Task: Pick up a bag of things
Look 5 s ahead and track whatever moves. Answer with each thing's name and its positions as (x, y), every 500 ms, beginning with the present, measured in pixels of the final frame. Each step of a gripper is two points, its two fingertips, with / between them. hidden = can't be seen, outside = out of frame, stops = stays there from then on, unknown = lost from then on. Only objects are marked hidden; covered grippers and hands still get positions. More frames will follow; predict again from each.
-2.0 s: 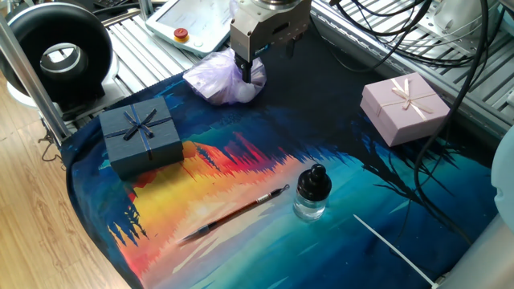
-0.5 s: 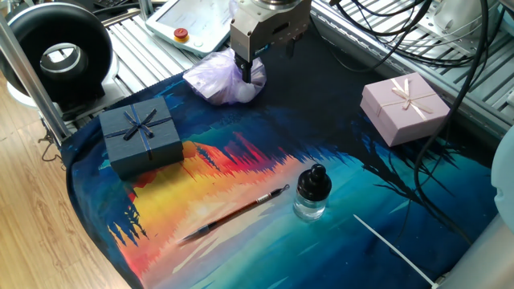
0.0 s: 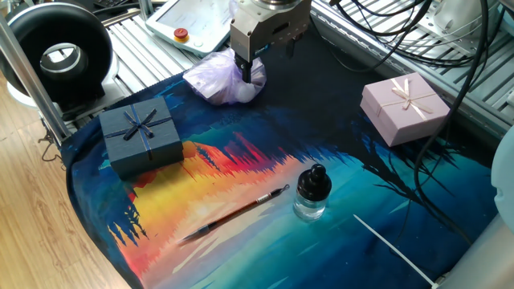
gripper: (250, 80)/(291, 58) (250, 80)/(291, 58) (268, 68)/(271, 67) (266, 66)/(269, 65) (265, 66)/(268, 65) (264, 66)/(267, 65) (264, 67)/(267, 66) (264, 67)/(267, 66) (263, 68)/(266, 67) (262, 73)/(265, 72) (260, 84)/(263, 83)

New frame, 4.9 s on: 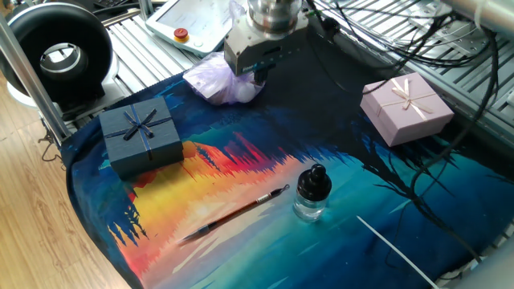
gripper: (261, 81)/(264, 80) (259, 90)/(262, 89) (254, 91)/(256, 90) (250, 82)/(253, 82) (254, 91)/(256, 90) (255, 96)/(258, 95) (255, 98)/(258, 97) (256, 101)/(259, 100) (265, 114)/(268, 113) (256, 120)/(259, 119) (243, 114)/(246, 113)

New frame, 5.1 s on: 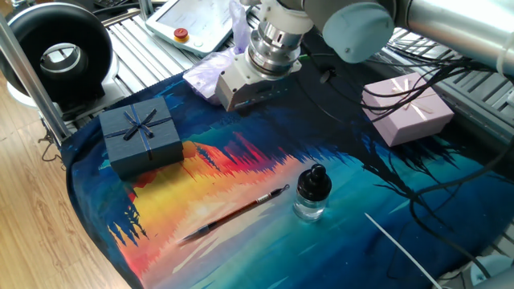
gripper: (243, 114)/(246, 113) (231, 101)/(234, 100) (217, 104)/(220, 103) (214, 110)/(216, 109) (209, 100)/(215, 96) (208, 98)/(218, 88) (227, 98)/(236, 88) (239, 91)/(250, 82) (240, 81)/(257, 69) (243, 70)/(259, 57) (241, 66)/(257, 53)

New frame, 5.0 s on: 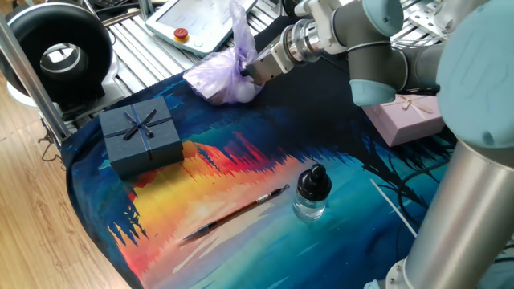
gripper: (240, 65)/(256, 53) (239, 61)/(249, 52) (228, 62)/(241, 50) (228, 67)/(241, 53) (226, 69)/(238, 55) (225, 69)/(238, 55) (227, 67)/(240, 53) (237, 60)/(253, 47) (229, 60)/(246, 48) (229, 54)/(240, 47) (224, 57)/(240, 45)

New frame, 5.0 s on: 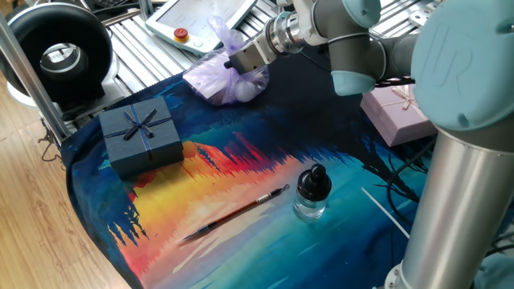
gripper: (224, 57)/(240, 45) (228, 56)/(244, 43) (229, 52)/(246, 39) (226, 52)/(243, 41) (227, 56)/(244, 44) (225, 61)/(241, 50) (222, 61)/(239, 50) (221, 61)/(237, 51) (223, 61)/(234, 54) (226, 59)/(231, 56) (228, 58)/(230, 57)

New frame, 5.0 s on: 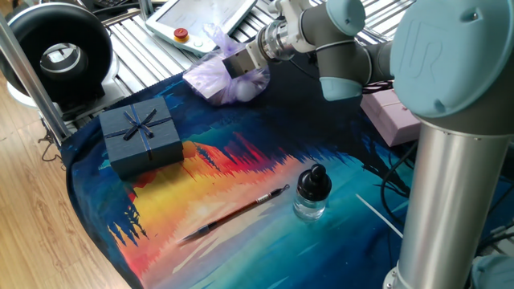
purple plastic bag of items: (226, 72) (225, 72) (224, 70) (223, 67) (223, 65) (223, 63) (223, 61) (221, 61) (214, 63) stops
gripper: (227, 59)/(231, 57) (227, 57)/(229, 56) (226, 55)/(227, 54) (219, 46)/(221, 45) (219, 40)/(221, 39) (217, 35)/(219, 34) (212, 30)/(213, 29) (207, 23)/(208, 22) (202, 18)/(204, 17) (198, 14)/(200, 13) (198, 15)/(200, 14)

